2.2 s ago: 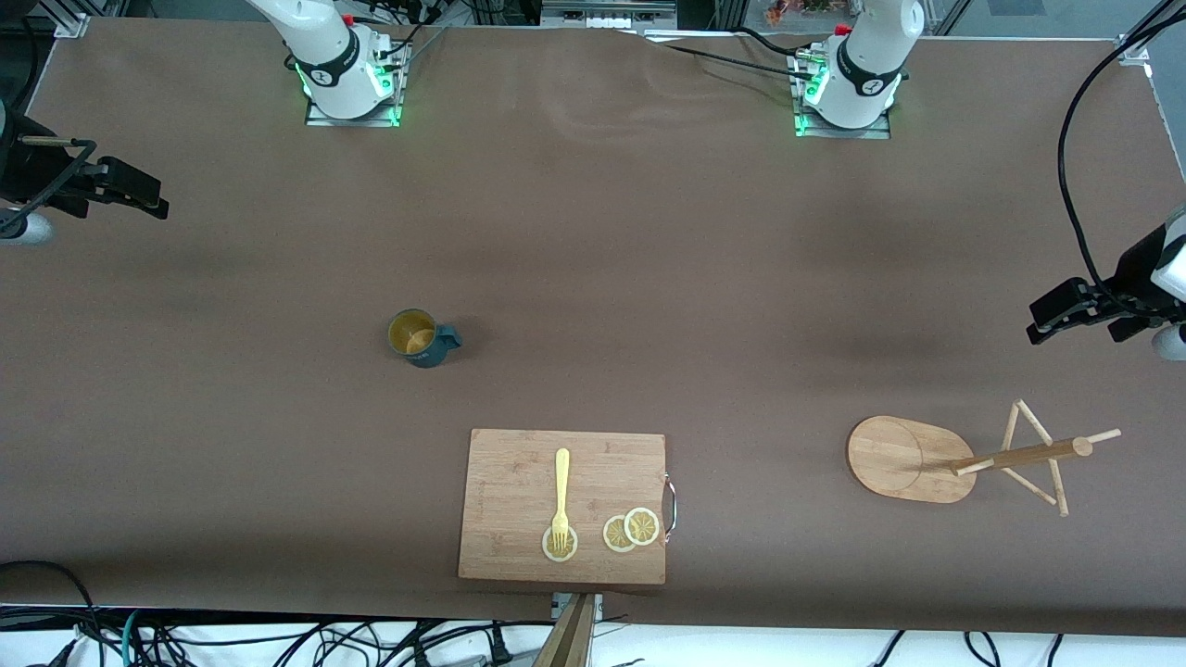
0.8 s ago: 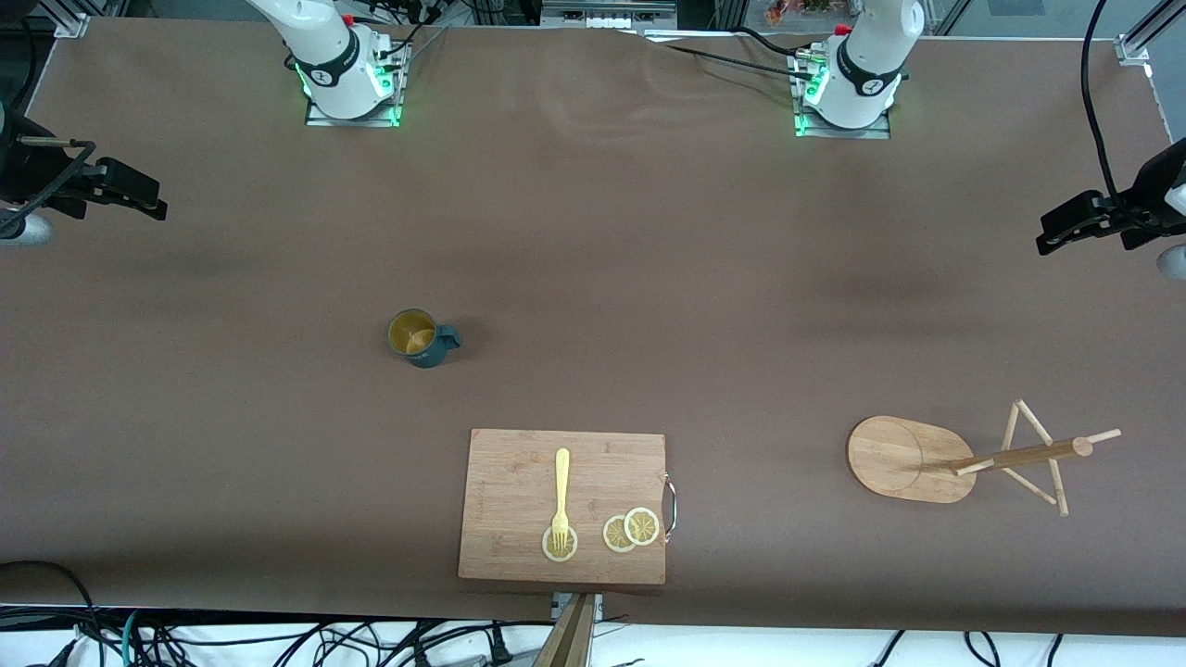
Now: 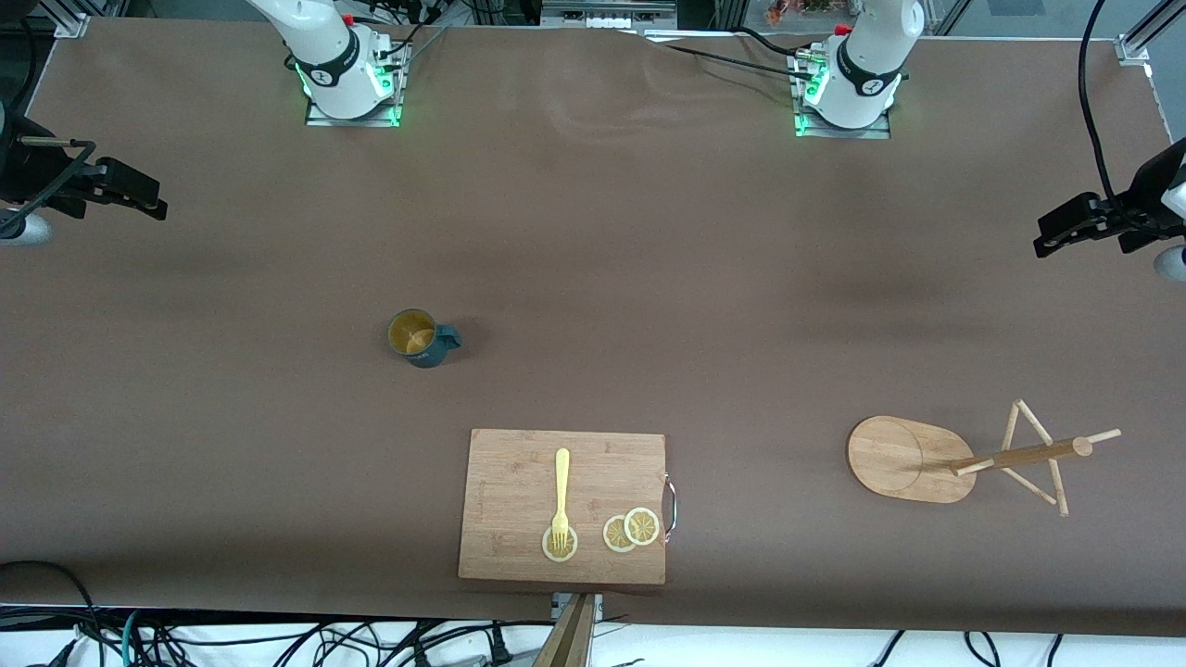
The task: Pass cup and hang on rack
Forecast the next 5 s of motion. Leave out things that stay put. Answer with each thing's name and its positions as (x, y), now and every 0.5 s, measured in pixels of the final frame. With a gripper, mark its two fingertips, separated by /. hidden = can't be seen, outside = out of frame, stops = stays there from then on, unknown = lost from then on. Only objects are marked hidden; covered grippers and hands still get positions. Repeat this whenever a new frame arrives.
teal cup with yellow interior: (421, 337) (421, 337) (421, 337) (421, 338) (423, 339) (424, 341) (507, 328) (599, 316) (644, 330) stops
robot's left gripper: (1040, 249)/(1117, 244) (1031, 255)/(1109, 251) (1017, 255)/(1096, 253) (1019, 247)/(1098, 244) (1022, 245)/(1101, 241) (1021, 244)/(1100, 241) (1018, 244)/(1097, 241) (1021, 244)/(1100, 241) (1024, 244)/(1103, 241) (1023, 245)/(1102, 241) (985, 249)/(1060, 248)
robot's right gripper: (87, 211)/(161, 213) (99, 226)/(173, 227) (246, 318)/(310, 315) (342, 337)/(395, 333) (370, 338)/(404, 335) (387, 341)/(389, 341) (447, 340)/(450, 340) (574, 302)/(576, 301) (626, 326)/(628, 326) (622, 321)/(659, 319) (535, 302)/(594, 309)

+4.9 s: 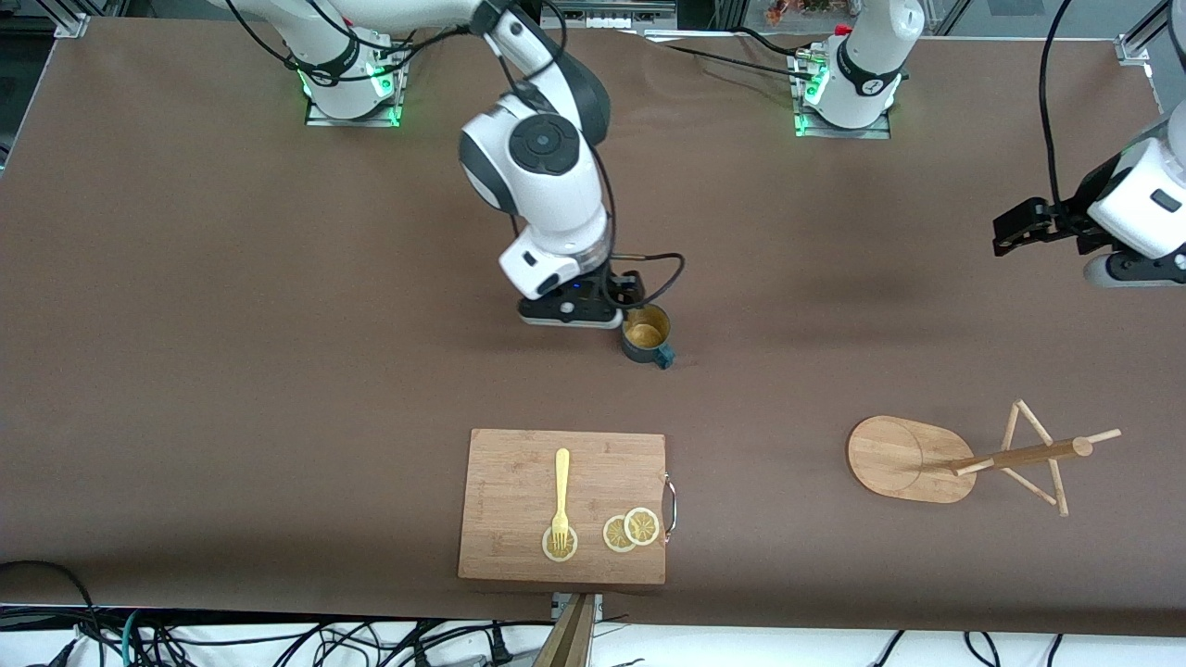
robot's left gripper: (999, 247)/(1075, 245) (906, 268)/(972, 274) (860, 285)/(919, 293) (810, 310)/(863, 318) (781, 308)/(829, 330) (777, 323)/(808, 359) (755, 318)/(773, 363) (734, 321)/(744, 369) (722, 343)/(729, 394) (685, 341)/(688, 390) (665, 333)/(665, 380)
robot's right gripper: (564, 312)/(622, 316) (398, 287)/(461, 304) (185, 288)/(255, 314) (79, 280)/(151, 294) (55, 260)/(127, 270) (65, 261)/(137, 270) (90, 266)/(162, 271) (110, 274)/(179, 275) (100, 273)/(167, 270) (132, 239)/(198, 237) (130, 242)/(195, 240)

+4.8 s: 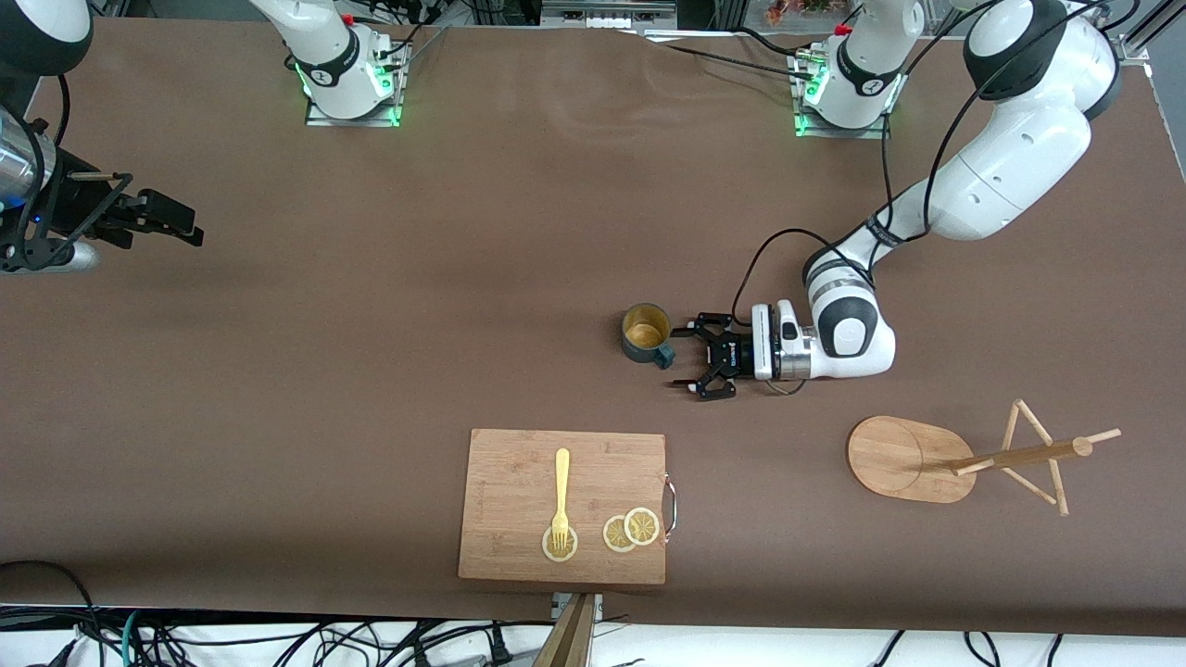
teal cup with yellow interior: (647, 335) (643, 335) (639, 335) (638, 333) (636, 330) (646, 326) (708, 316) (787, 274) (859, 263) (923, 283) (972, 307)
robot's left gripper: (672, 336)/(673, 383) (661, 332)/(662, 379) (657, 329)/(655, 369) (658, 336)/(657, 358) (656, 333)/(656, 348) (665, 335)/(664, 345) (730, 324)/(731, 335) (808, 281)/(809, 292) (875, 251)/(876, 262) (932, 260)/(929, 271) (989, 286)/(981, 295)

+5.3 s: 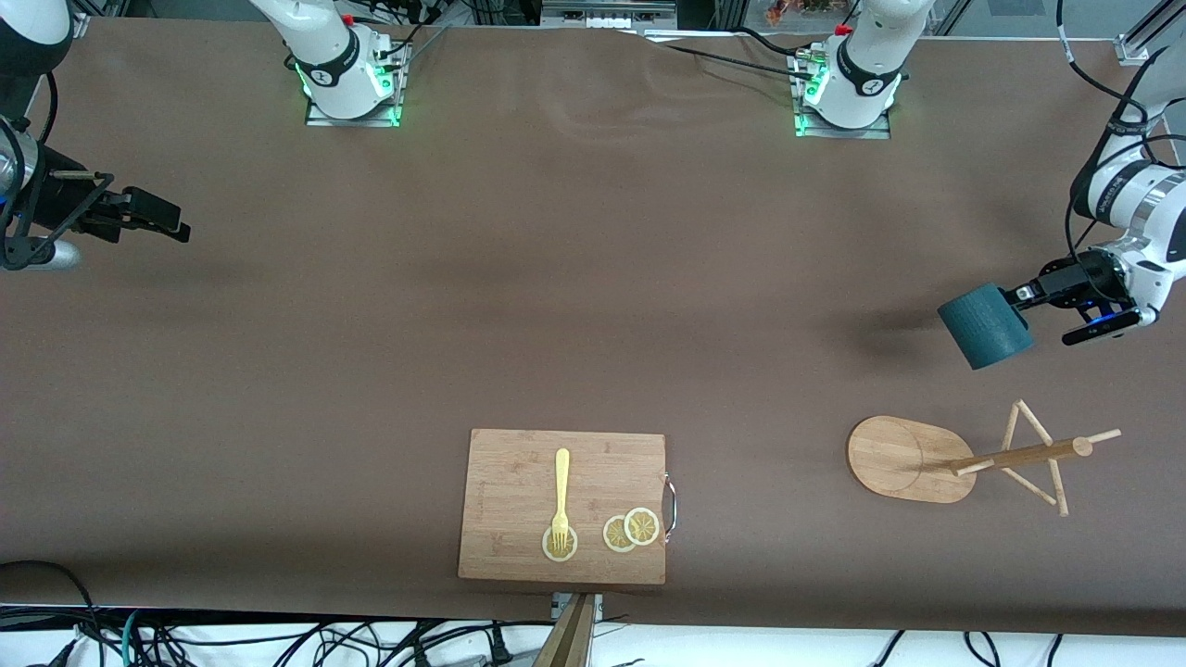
teal cup with yellow interior: (986, 326) (1012, 364) (1020, 385) (1024, 401) (1022, 408) (1013, 414) stops
robot's left gripper: (1002, 302)/(991, 307) (1031, 338)/(1018, 339) (1037, 358)/(1023, 359) (1042, 373)/(1028, 372) (1042, 381)/(1028, 380) (1042, 384)/(1025, 382) (1073, 377)/(1022, 373) (1106, 315)/(1072, 321) (1102, 212)/(1128, 235) (1012, 174)/(1084, 176) (987, 198)/(1058, 189)

